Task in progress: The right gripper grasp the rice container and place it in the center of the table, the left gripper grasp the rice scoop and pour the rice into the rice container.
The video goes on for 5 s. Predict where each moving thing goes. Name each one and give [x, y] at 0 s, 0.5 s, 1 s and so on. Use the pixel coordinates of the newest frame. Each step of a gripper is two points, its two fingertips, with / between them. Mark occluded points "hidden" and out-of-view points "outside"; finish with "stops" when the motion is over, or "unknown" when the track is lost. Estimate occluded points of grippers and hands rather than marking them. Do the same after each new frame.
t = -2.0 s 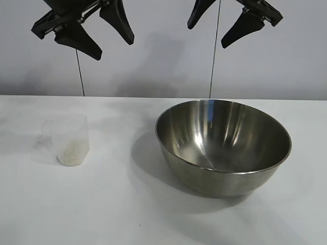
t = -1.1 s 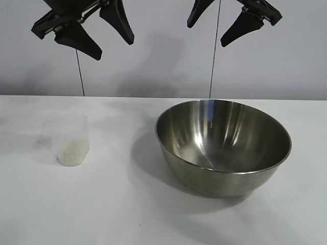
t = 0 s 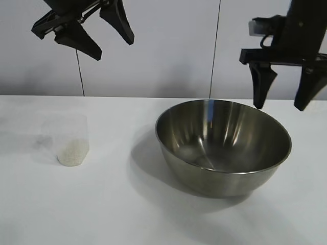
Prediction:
stainless steel bowl: [223, 148] [216, 146] [201, 142] [178, 136] [151, 141] [151, 144] stops
robot's left gripper: [110, 55]/[130, 43] [110, 55]/[130, 43] [110, 55]/[130, 43] [110, 55]/[130, 43] [110, 55]/[130, 43] [110, 55]/[130, 43] [110, 55]/[130, 43] [110, 55]/[130, 43] [110, 54]/[130, 43] [106, 57]/[127, 48] [61, 18]/[83, 14]
robot's right gripper: [262, 106]/[288, 107] [256, 149]/[278, 152] [255, 153]/[256, 153] [223, 145]/[224, 145] [199, 146]/[200, 147] [189, 138]/[209, 145] [239, 55]/[260, 60] [286, 7]/[309, 14] [284, 6]/[306, 14] stops

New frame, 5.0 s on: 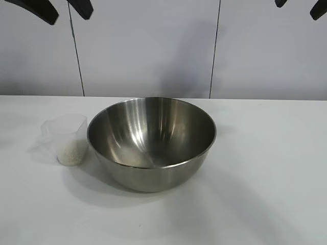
clear plastic scoop cup: [67, 140] [67, 140] [67, 140] [67, 140] [67, 140] [67, 140] [67, 140] [67, 140] [65, 140] [67, 127] [68, 73]
white rice: [73, 153] [73, 153] [73, 153] [73, 153] [73, 153] [73, 153] [73, 153] [73, 153] [70, 153] [72, 140] [72, 89]
robot's left gripper: [61, 18]/[83, 14] outside/[14, 12] outside/[7, 82] [5, 166]/[30, 167] [10, 163]/[33, 163] [19, 165]/[38, 167] [29, 152]/[47, 154] [34, 140]/[52, 142] [45, 141]/[51, 141] [54, 139]/[54, 139] [55, 67]/[55, 67]
robot's right gripper: [284, 6]/[306, 14] [284, 6]/[306, 14] [283, 6]/[306, 14] [283, 6]/[305, 14] [283, 6]/[305, 14] [282, 5]/[304, 13] [280, 5]/[302, 13] [278, 4]/[300, 12] stops

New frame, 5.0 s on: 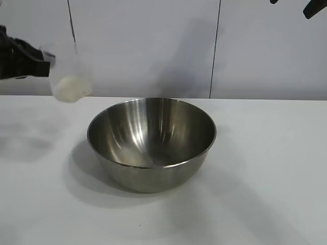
clear plastic scoop cup: [68, 73] [137, 88] [134, 77] hidden [126, 76] [103, 57] [78, 74] [53, 91] [47, 127] [48, 132] [49, 137]
white rice: [72, 89] [130, 104] [126, 84] hidden [152, 156] stops
robot's left gripper: [55, 67]/[55, 67] [126, 69]/[126, 69] [134, 44]/[134, 45] [132, 38]/[132, 38] [136, 48]/[136, 48] [96, 35]/[97, 35] [76, 41]/[77, 40] [33, 65]/[33, 65] [42, 119]/[42, 120] [49, 124]/[49, 124] [42, 127]/[43, 128]

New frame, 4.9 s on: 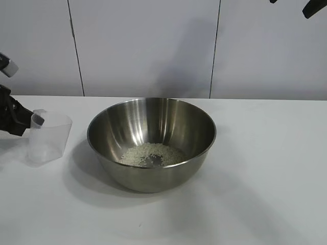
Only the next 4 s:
robot's left gripper: [43, 127]/[43, 128] [35, 132]/[40, 136] [4, 122]/[18, 126] [11, 54]/[29, 46] [79, 5]/outside [115, 45]/[137, 34] [116, 46]/[138, 35] [114, 57]/[136, 47] [114, 57]/[136, 46]
robot's right gripper: [277, 3]/[298, 12] [277, 3]/[298, 12] [277, 3]/[298, 12] [276, 2]/[298, 12] [276, 2]/[297, 11] outside/[293, 10] outside/[293, 10] [265, 50]/[287, 59] [264, 56]/[287, 65]

